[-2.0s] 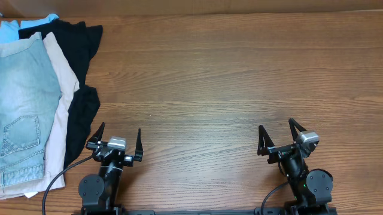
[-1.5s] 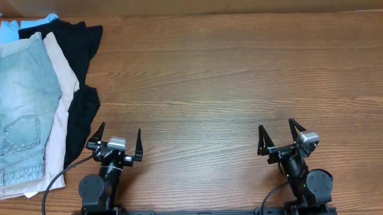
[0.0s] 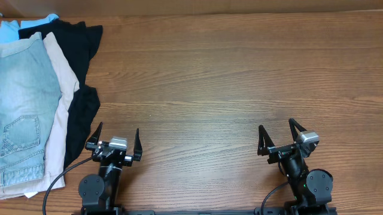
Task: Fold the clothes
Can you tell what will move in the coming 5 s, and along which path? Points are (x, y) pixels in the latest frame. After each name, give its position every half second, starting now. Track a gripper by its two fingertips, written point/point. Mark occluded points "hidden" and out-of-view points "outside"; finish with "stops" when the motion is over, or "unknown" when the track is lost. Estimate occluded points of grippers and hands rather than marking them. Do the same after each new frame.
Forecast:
light blue denim shorts: (24, 107) (24, 107) (24, 107) (24, 107) (24, 107) (24, 107) (24, 107) (24, 107) (24, 107) (24, 108) (26, 99)
robot's left gripper: (103, 125)/(136, 130) (101, 124)/(135, 129) (90, 119)/(129, 123) (93, 84)/(130, 92) (113, 72)/(141, 76) (50, 93)/(79, 83) outside/(21, 106) outside outside (0, 153)/(4, 148) outside
robot's right gripper: (261, 126)/(290, 120) (266, 123)/(295, 118) (278, 115)/(313, 108) (265, 73)/(300, 68) (236, 75)/(261, 73) (232, 78)/(255, 76) (232, 82)/(255, 82) (233, 82)/(256, 81) (233, 82)/(256, 82) (233, 83)/(257, 82) (233, 79)/(256, 78)

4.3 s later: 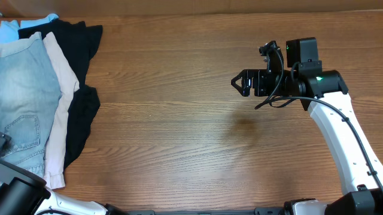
light blue denim shorts: (24, 107) (25, 108) (26, 86) (103, 84) (162, 86) (205, 90) (205, 90) (205, 90) (205, 90) (226, 97) (251, 105)
robot's left gripper: outside/(5, 142) (4, 149)/(4, 148) (26, 86)/(26, 86) (152, 51)/(152, 51) (245, 72)/(245, 72) (255, 68)/(278, 86) (174, 32)/(203, 36) (171, 37)/(200, 44) (172, 43)/(200, 50) (171, 42)/(199, 50) (176, 53)/(200, 66)
robot's right gripper: (233, 83)/(257, 82) (233, 80)/(256, 79) (233, 79)/(256, 77) (257, 69)/(279, 74) (316, 68)/(335, 82) (332, 70)/(350, 87) (288, 66)/(310, 75) (262, 94)/(280, 105) (265, 113)/(267, 115) (271, 116)/(273, 118) (313, 118)/(319, 129)

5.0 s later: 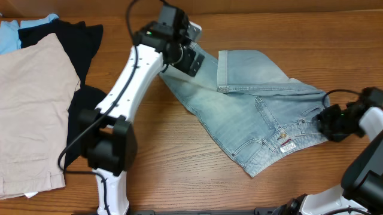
light blue denim shorts: (251, 105) (251, 105) (251, 105) (251, 105) (251, 104) (251, 100) (252, 96) (253, 95) (253, 95) (252, 96) (257, 99)
robot's left gripper: (176, 53)/(200, 66) (217, 71)/(230, 93) (226, 72)/(234, 93) (232, 75)/(237, 91) (231, 83)/(233, 90) (242, 52)/(243, 53) outside/(267, 13) (189, 22)/(215, 36) (154, 13)/(183, 25) (172, 19)/(199, 32) (228, 46)/(248, 62)
robot's right gripper: (313, 118)/(319, 129) (325, 91)/(337, 106) (324, 94)/(336, 109) (324, 94)/(336, 109) (324, 96)/(338, 111) (325, 96)/(338, 111) (323, 96)/(337, 111) (298, 89)/(313, 101) (255, 109)/(272, 119) (257, 129)/(272, 141) (263, 128)/(277, 143)

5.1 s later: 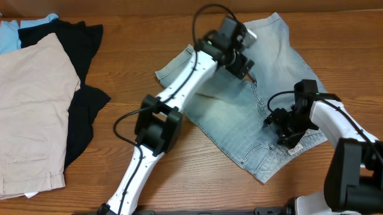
light blue denim shorts: (257, 99) (257, 99) (249, 96) (233, 90) (216, 88) (189, 113) (198, 115) (211, 116) (225, 113) (232, 112) (222, 110)
robot's left gripper: (232, 51)/(251, 67) (245, 55)/(263, 74) (255, 63)/(268, 85) (245, 66)/(257, 88) (190, 61)/(209, 79) (169, 96)/(191, 109) (170, 98)/(192, 111) (184, 55)/(208, 68) (201, 35)/(223, 48) (201, 43)/(221, 57) (187, 56)/(208, 69)
robot's right gripper: (265, 126)/(279, 142) (291, 101)/(305, 118) (299, 103)/(314, 121) (298, 104)/(313, 122) (298, 103)/(314, 122) (270, 106)/(288, 121) (261, 135)/(273, 144) (284, 135)/(284, 136) (316, 97)/(330, 111) (307, 90)/(326, 109) (291, 93)/(312, 111)

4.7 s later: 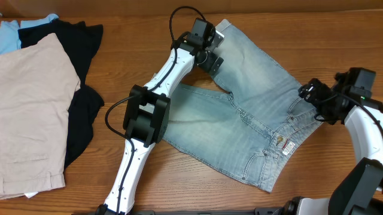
light blue denim shorts: (232, 112) (213, 109) (203, 108) (201, 109) (199, 109) (199, 109) (212, 104) (232, 100) (236, 99) stops
robot's left gripper: (198, 49)/(218, 63) (168, 66)/(191, 75) (140, 83)/(164, 86) (143, 77)/(169, 79) (137, 38)/(165, 41) (131, 38)/(160, 42) (130, 38)/(159, 43) (130, 43)/(160, 47) (124, 33)/(156, 34) (124, 36)/(159, 34) (129, 85)/(163, 82)
robot's right gripper: (300, 90)/(319, 108) (286, 97)/(307, 114) (279, 102)/(300, 120) (249, 114)/(263, 121) (251, 118)/(264, 124) (257, 123)/(258, 123) (274, 114)/(274, 114) (293, 92)/(305, 95) (299, 71)/(325, 85) (312, 110)/(339, 135) (311, 108)/(337, 133)

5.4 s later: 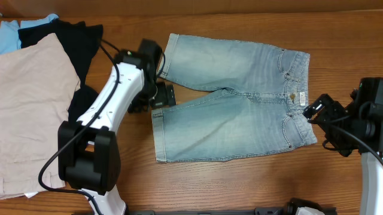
light blue denim shorts: (236, 99) (230, 98) (224, 97) (221, 96) stops
robot's left gripper: (142, 111)/(170, 105) (155, 115)/(165, 114) (150, 109)/(151, 108) (114, 108)/(141, 101) (115, 110)/(139, 92) (118, 127)/(137, 115) (138, 149)/(164, 140) (131, 152)/(153, 139) (133, 156)/(149, 146) (137, 158)/(148, 150) (138, 150)/(139, 150)
robot's right gripper: (306, 110)/(330, 135) (303, 112)/(326, 136) (298, 112)/(322, 135) (299, 113)/(320, 137) (300, 120)/(323, 148) (291, 133)/(313, 159) (290, 132)/(312, 157) (289, 132)/(313, 156) (287, 128)/(310, 151) (288, 124)/(309, 149) (287, 127)/(308, 152)

